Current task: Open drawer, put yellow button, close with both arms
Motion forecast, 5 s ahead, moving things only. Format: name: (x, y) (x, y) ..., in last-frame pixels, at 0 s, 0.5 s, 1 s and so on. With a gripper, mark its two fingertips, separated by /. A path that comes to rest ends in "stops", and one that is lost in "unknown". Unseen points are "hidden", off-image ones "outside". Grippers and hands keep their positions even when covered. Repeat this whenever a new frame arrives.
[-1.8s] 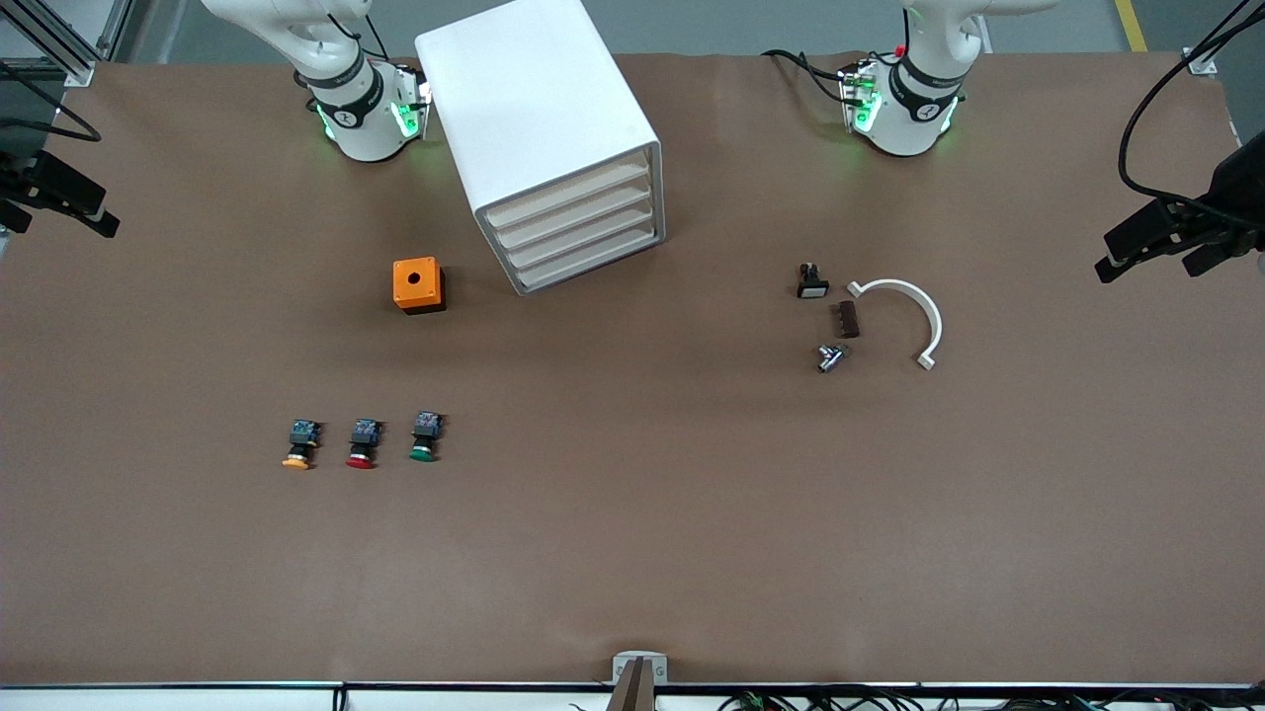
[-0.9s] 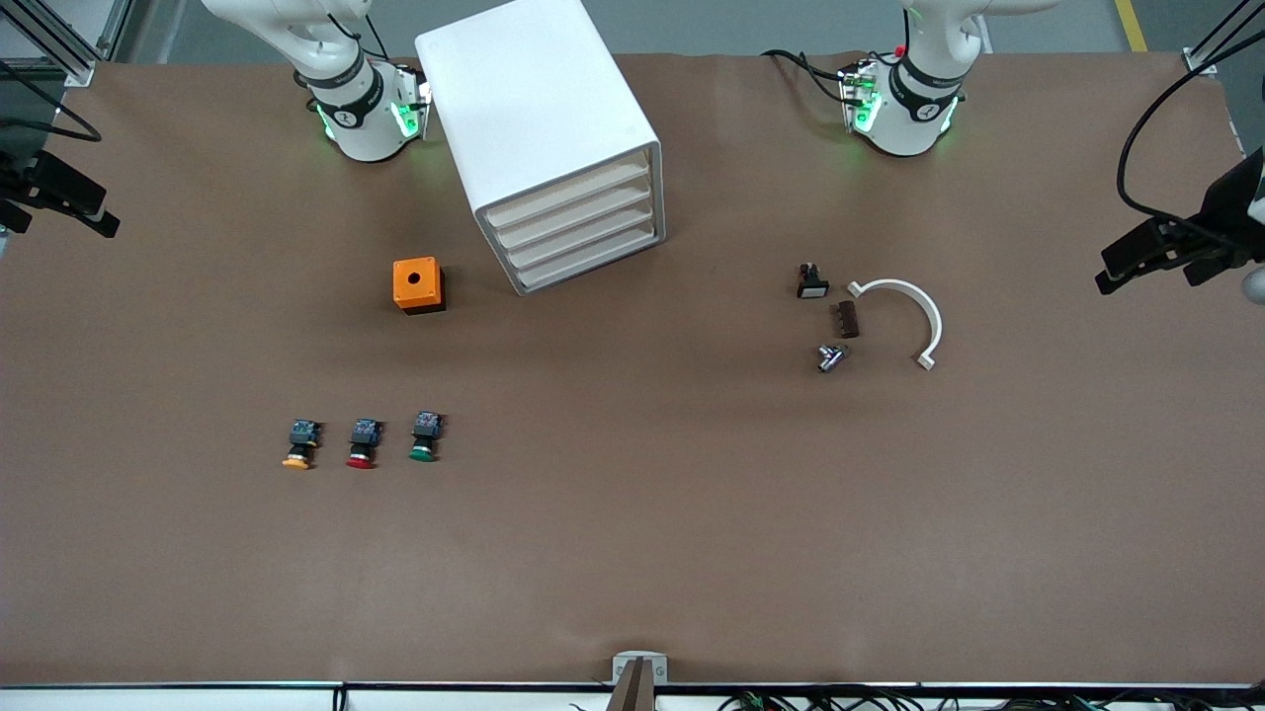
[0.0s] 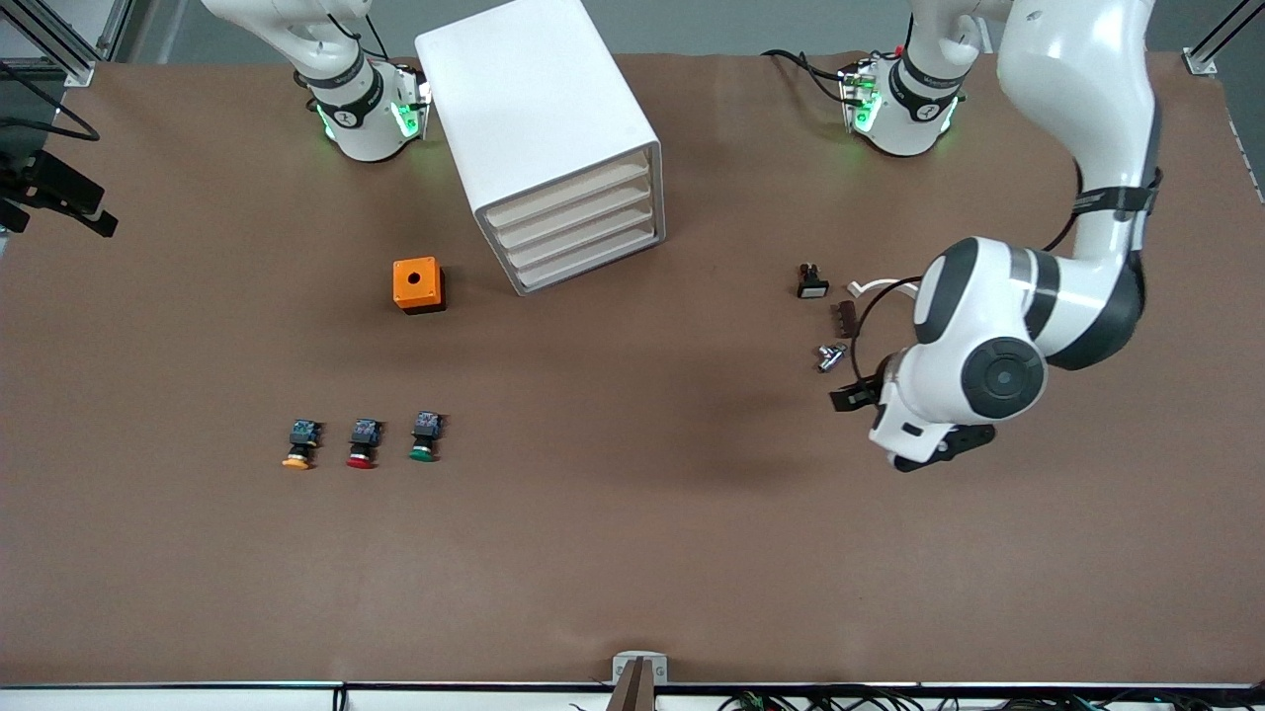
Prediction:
white top drawer: (542, 119) (542, 119) (542, 119) (542, 119) (542, 119) (542, 119) (542, 119) (542, 119) (542, 119) (554, 151) (570, 188)
robot's left gripper: (843, 394)/(901, 373) (735, 376)/(782, 344) (679, 358)/(707, 306) (657, 306)/(667, 252) (635, 274)/(639, 227) (611, 241)/(612, 206) (592, 210)/(592, 182) (584, 184)/(584, 170) (585, 177)/(585, 171) (596, 192)/(595, 188) (617, 229)/(617, 224)

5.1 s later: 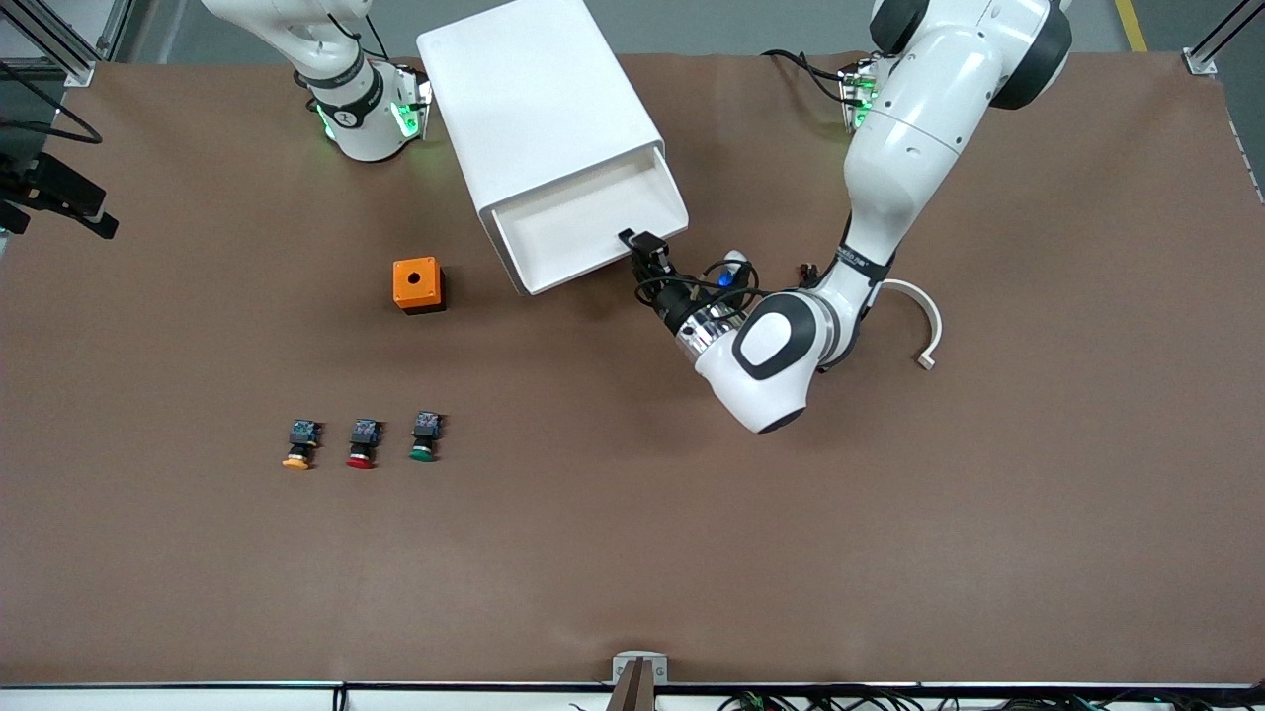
robot's left gripper: (621, 235)/(620, 230) (632, 253)/(632, 243) (632, 294)/(653, 246) (658, 360)/(693, 309) (689, 429)/(732, 391) (710, 461)/(757, 427) (720, 480)/(771, 449) (728, 484)/(781, 455) (746, 492)/(799, 463) (752, 495)/(804, 465) (759, 498)/(811, 467)
robot's right gripper: (29, 227)/(112, 231) (29, 227)/(112, 231) (27, 228)/(110, 232) (23, 227)/(106, 232) (21, 228)/(105, 233) (7, 230)/(96, 238) (15, 243)/(102, 251) (40, 271)/(122, 279) (47, 292)/(126, 295) (51, 297)/(130, 300) (62, 299)/(134, 305)

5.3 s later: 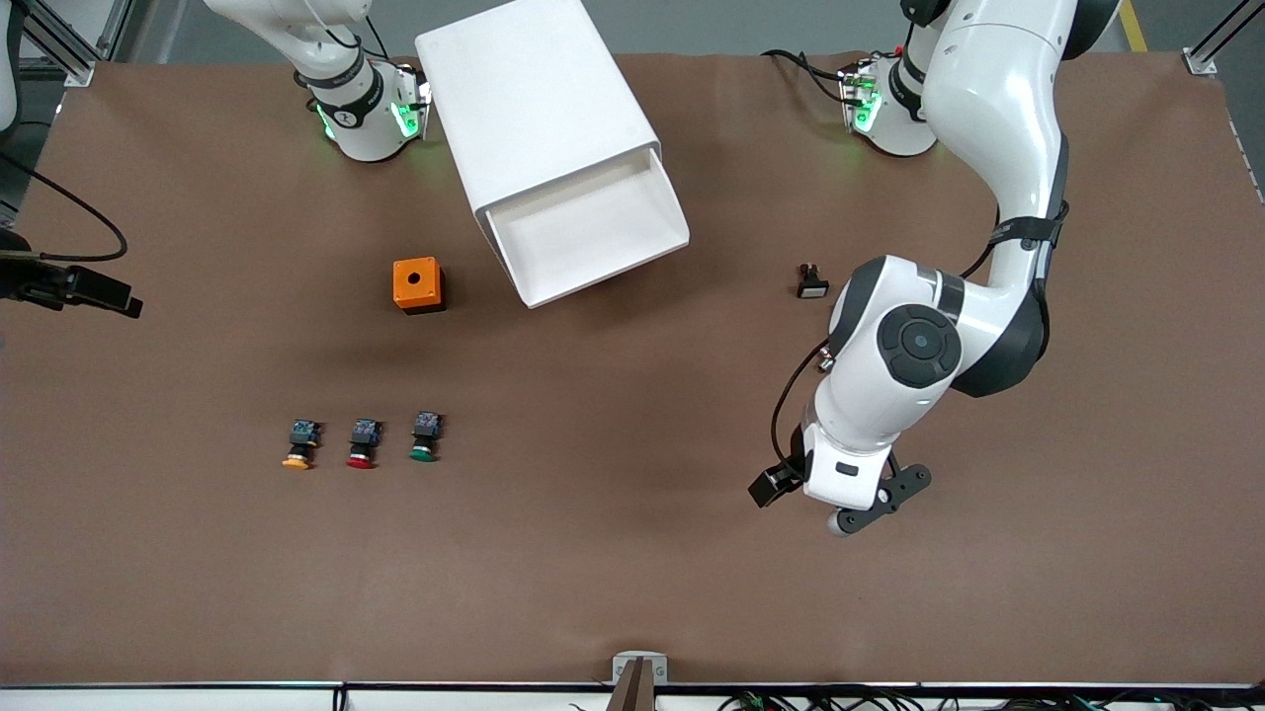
robot's right gripper: (65, 303)/(136, 310) (100, 334)/(166, 341) (130, 375)/(192, 382) (189, 393)/(244, 403) (237, 416)/(290, 427) (262, 429)/(312, 439) (267, 432)/(316, 442) (277, 431)/(325, 441) (282, 432)/(323, 441) (295, 435)/(316, 440) (292, 437)/(313, 441)

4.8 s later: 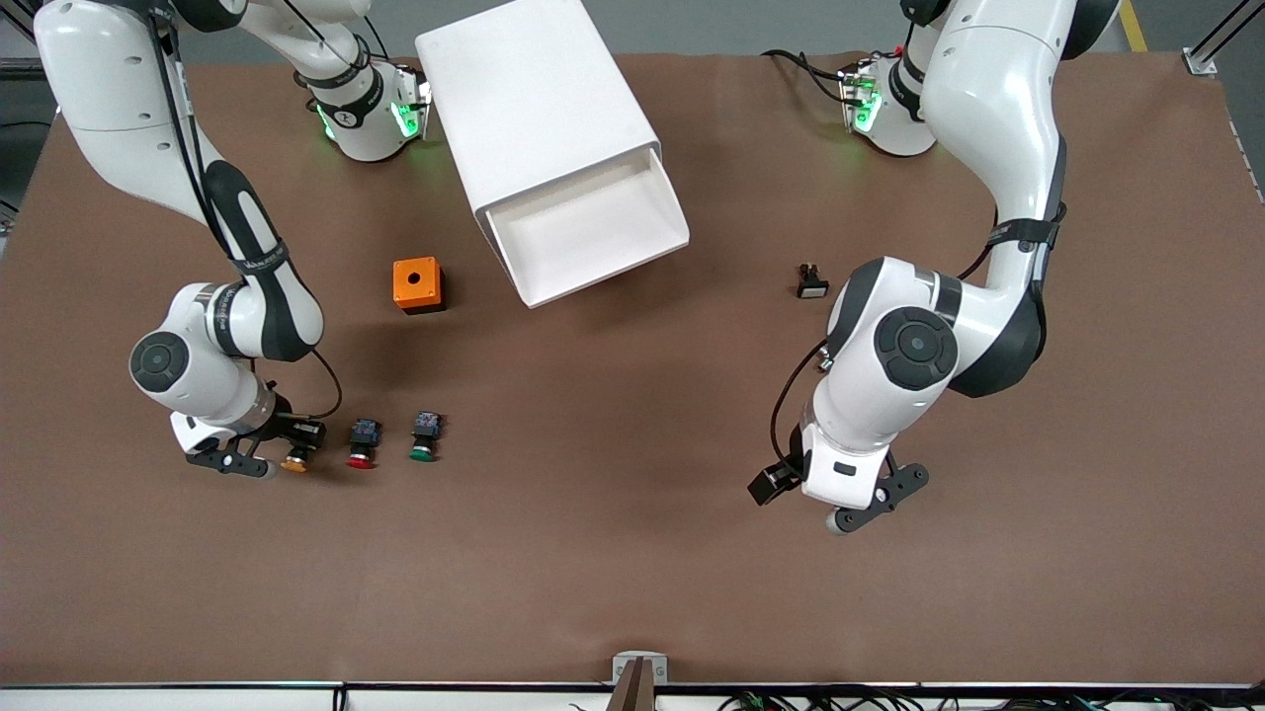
yellow push button: (300, 446) (280, 436) (259, 425) (269, 397) (287, 366) (328, 330) (394, 287) (459, 248) (509, 224) (555, 217) (586, 222)
robot's right gripper: (294, 437)/(315, 441) (282, 437)/(303, 442) (259, 415)/(282, 420) (246, 383)/(269, 391) (267, 349)/(290, 360) (335, 307)/(357, 321) (405, 265)/(426, 282) (473, 227)/(492, 246) (517, 205)/(535, 224) (566, 200)/(582, 219) (591, 206)/(606, 225)

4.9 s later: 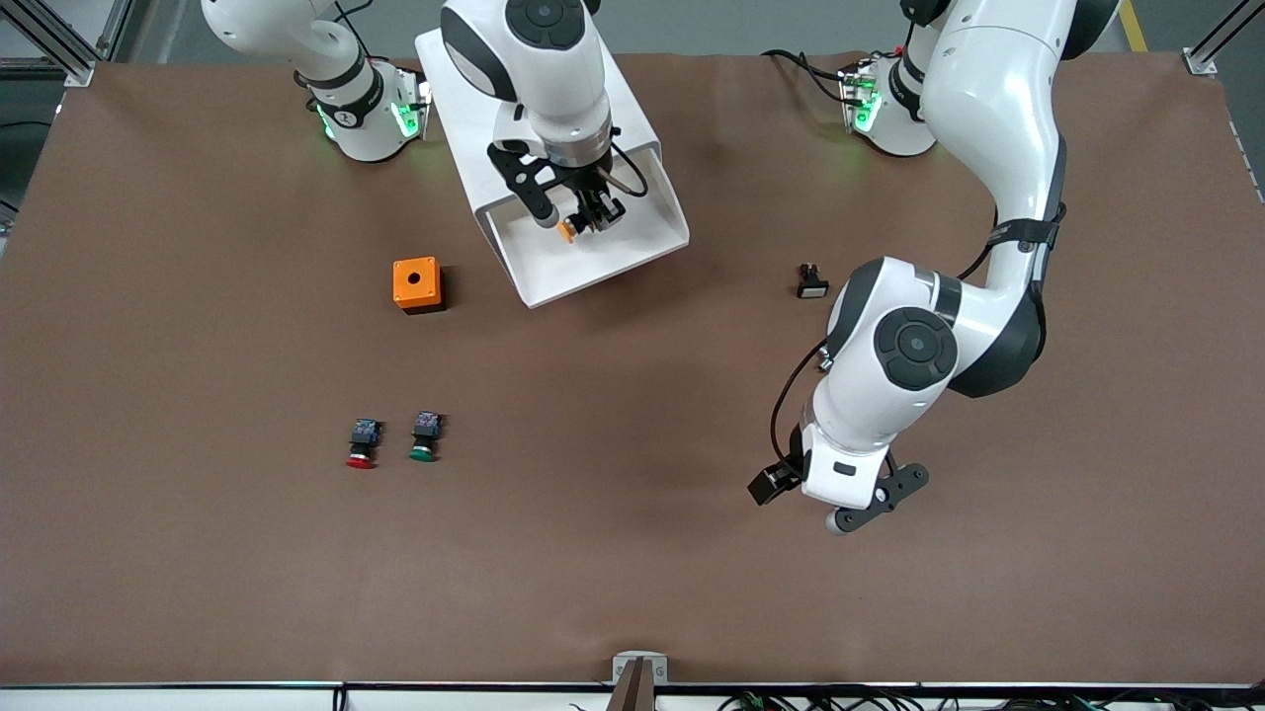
white top drawer: (579, 207) (579, 207) (579, 207) (579, 207) (579, 207) (579, 207) (579, 207) (579, 207) (578, 206) (567, 181) (545, 128)
robot's left gripper: (763, 497)/(814, 466) (762, 497)/(814, 466) (762, 497)/(814, 466) (762, 497)/(814, 466) (762, 497)/(814, 466) (755, 492)/(807, 462) (701, 453)/(757, 429) (634, 377)/(690, 355) (585, 327)/(641, 306) (555, 276)/(609, 258) (536, 236)/(588, 214)
robot's right gripper: (587, 205)/(603, 224) (599, 211)/(613, 230) (602, 215)/(616, 234) (601, 212)/(621, 239) (595, 201)/(627, 245) (570, 207)/(606, 252) (479, 221)/(525, 266) (351, 228)/(408, 268) (225, 233)/(290, 265) (142, 245)/(212, 264) (112, 259)/(186, 265)

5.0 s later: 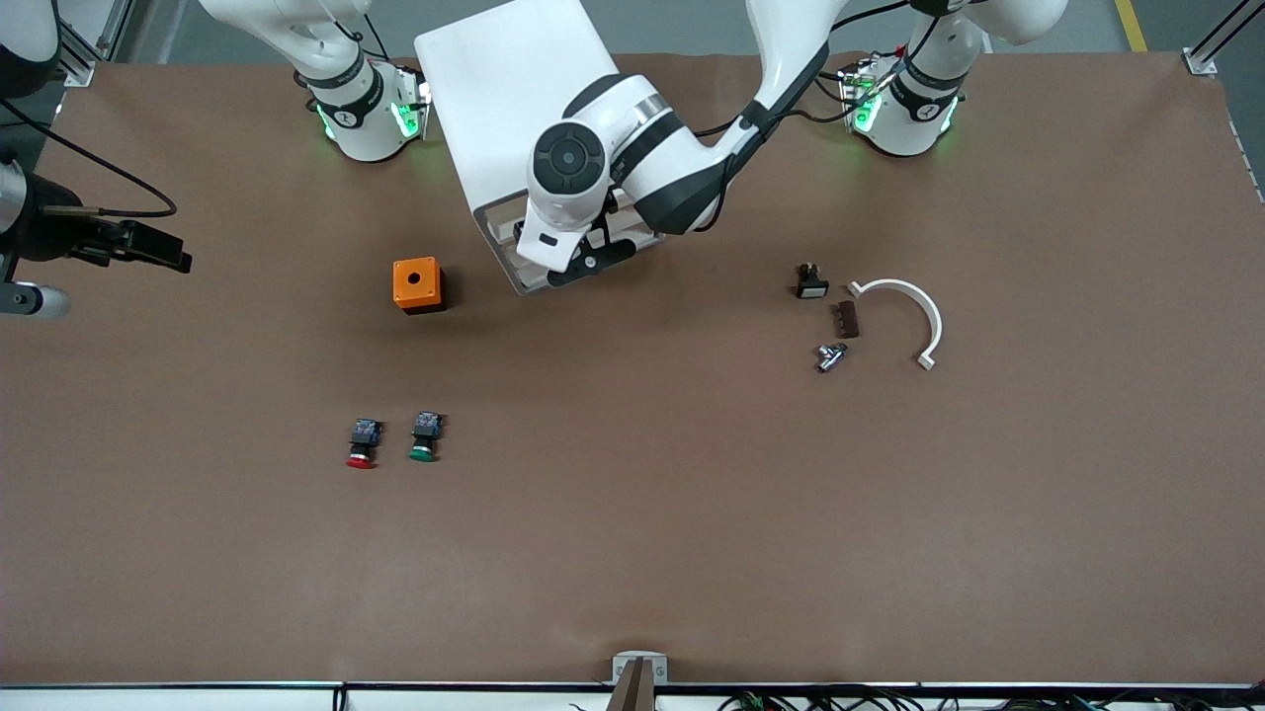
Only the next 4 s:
robot's left gripper: (537, 238)/(589, 217) (536, 227)/(585, 203) (540, 238)/(591, 212) (609, 263)/(667, 236) (830, 257)/(893, 236) (968, 274)/(1037, 259) (1023, 277)/(1092, 268) (1036, 278)/(1106, 268) (1072, 261)/(1148, 250)
robot's right gripper: (112, 258)/(186, 264) (101, 273)/(178, 274) (82, 279)/(160, 279) (80, 280)/(159, 281) (80, 288)/(159, 289) (49, 290)/(132, 291) (35, 283)/(118, 281) (51, 277)/(132, 273) (60, 275)/(139, 270)

